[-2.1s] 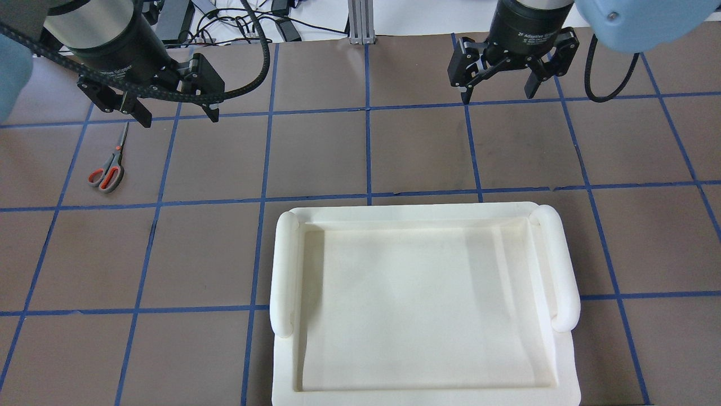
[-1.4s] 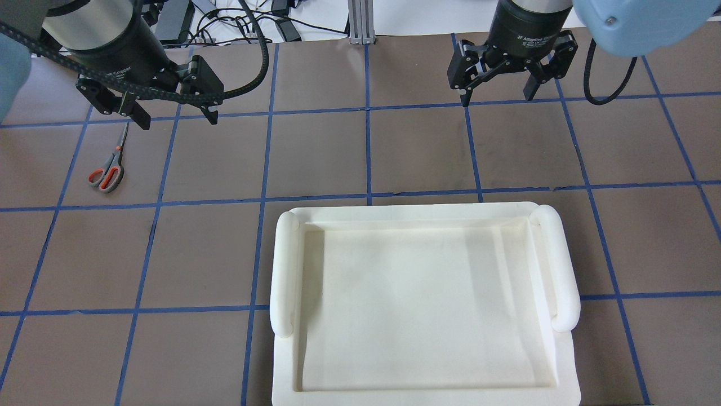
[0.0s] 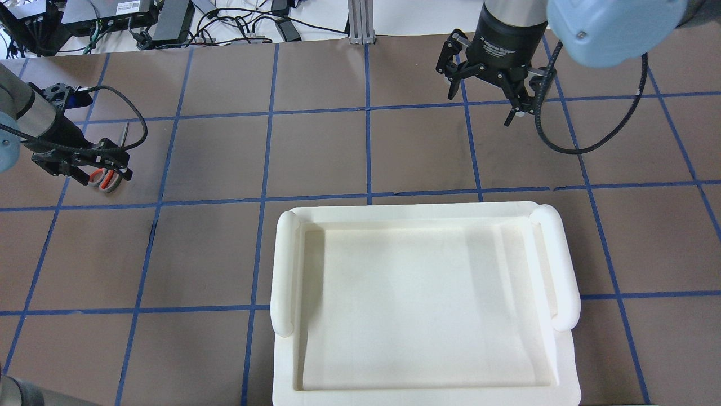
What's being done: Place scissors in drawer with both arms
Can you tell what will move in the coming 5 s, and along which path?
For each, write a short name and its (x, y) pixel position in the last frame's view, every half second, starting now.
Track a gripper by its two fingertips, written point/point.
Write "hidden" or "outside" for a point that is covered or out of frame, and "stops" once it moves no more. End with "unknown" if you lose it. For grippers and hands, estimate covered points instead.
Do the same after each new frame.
robot's left gripper: (90, 182)/(129, 178) (80, 163)/(117, 161) (84, 158)/(118, 159) (89, 152)/(122, 152) (98, 154)/(130, 153) (98, 157)/(130, 156) (102, 163)/(132, 162) stops
robot's right gripper: (452, 98)/(502, 123) (418, 122)/(457, 154) (399, 151)/(427, 184) (390, 169)/(412, 201) (389, 175)/(407, 208) (391, 181)/(405, 213) (390, 183)/(403, 216) (391, 189)/(402, 221) (389, 196)/(400, 228) stops

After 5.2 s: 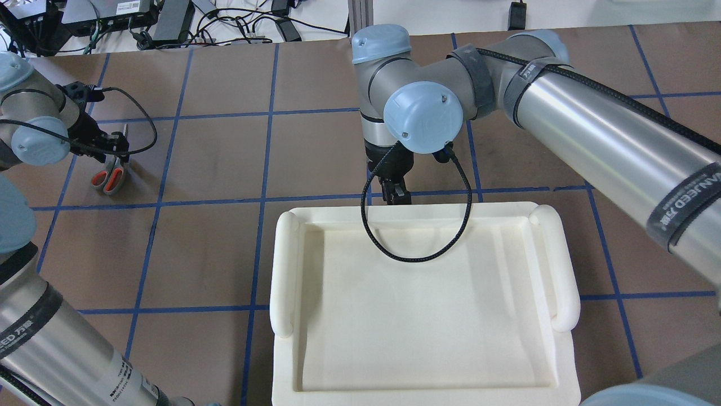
scissors with orange-grey handles: (113, 165) (113, 165) (112, 164) (108, 155) (111, 142) (140, 127) (167, 123) (173, 128) (179, 134) (184, 134) (190, 123)
wooden drawer with white handle: hidden hidden hidden hidden (403, 252) (403, 246) (402, 239) (402, 231) (402, 222) (402, 214) (402, 205)
robot's left gripper: (105, 161)/(127, 160) (109, 162)/(127, 161) (113, 161)/(124, 161) (110, 156)/(121, 156) (112, 137)/(124, 137) (144, 121)/(155, 126) (187, 115)/(195, 125) (187, 128)/(193, 141) (194, 135)/(198, 150) (196, 131)/(197, 146) (199, 114)/(201, 130)
robot's right gripper: (391, 201)/(402, 232) (391, 203)/(402, 234) (391, 201)/(402, 232) (388, 190)/(401, 221) (386, 180)/(401, 212) (385, 175)/(400, 207) (382, 167)/(397, 198) (380, 158)/(396, 188) (382, 151)/(399, 181) (382, 143)/(399, 172) (382, 135)/(401, 164)

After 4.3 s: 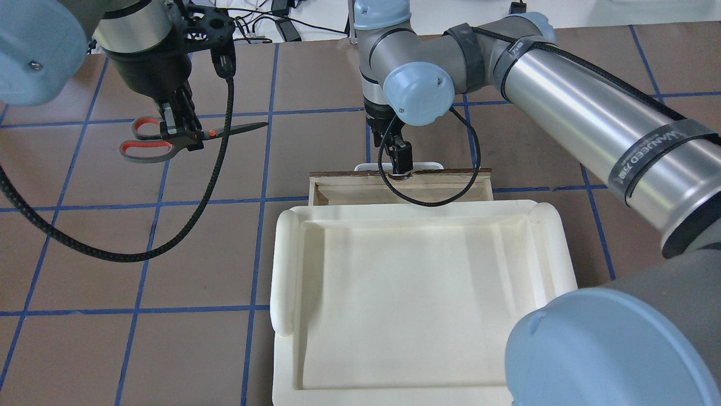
scissors with orange-grey handles: (182, 138) (188, 126) (200, 119) (226, 122) (254, 126) (276, 130) (307, 133) (338, 146) (369, 162) (392, 178) (398, 189)
wooden drawer with white handle: (402, 217) (402, 208) (402, 200) (401, 196) stops
robot's left gripper: (195, 133)/(197, 148) (197, 120)/(198, 136) (207, 115)/(209, 130) (243, 118)/(245, 134) (273, 124)/(274, 140) (281, 126)/(282, 142) (309, 128)/(310, 144) (369, 144)/(369, 160) (392, 166)/(393, 180) (398, 180)/(400, 195) (399, 187)/(401, 201)
robot's right gripper: (382, 146)/(399, 176) (382, 137)/(400, 166) (381, 131)/(400, 159) (380, 126)/(399, 154) (379, 122)/(399, 149) (383, 111)/(403, 140) (410, 84)/(440, 112) (454, 69)/(505, 84) (484, 76)/(543, 80) (479, 81)/(539, 86) (476, 84)/(535, 81)

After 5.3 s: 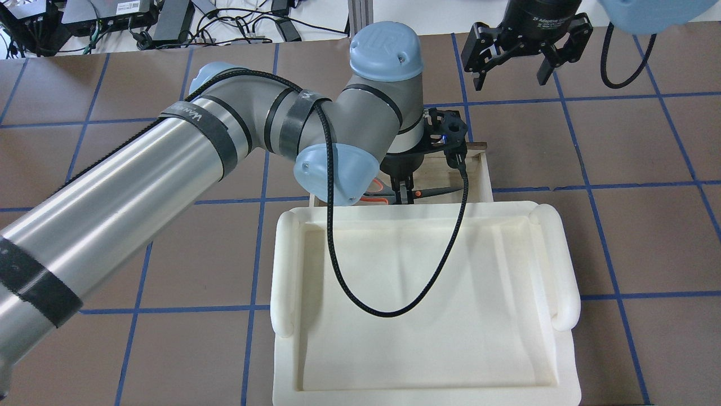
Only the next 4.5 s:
robot's left gripper: (404, 191)/(405, 204) (407, 194)/(410, 210) (406, 180)/(411, 210) (388, 135)/(396, 166) (321, 96)/(342, 123) (234, 87)/(271, 106) (182, 110)/(237, 120) (147, 105)/(208, 101) (148, 115)/(211, 108) (146, 121)/(210, 115)

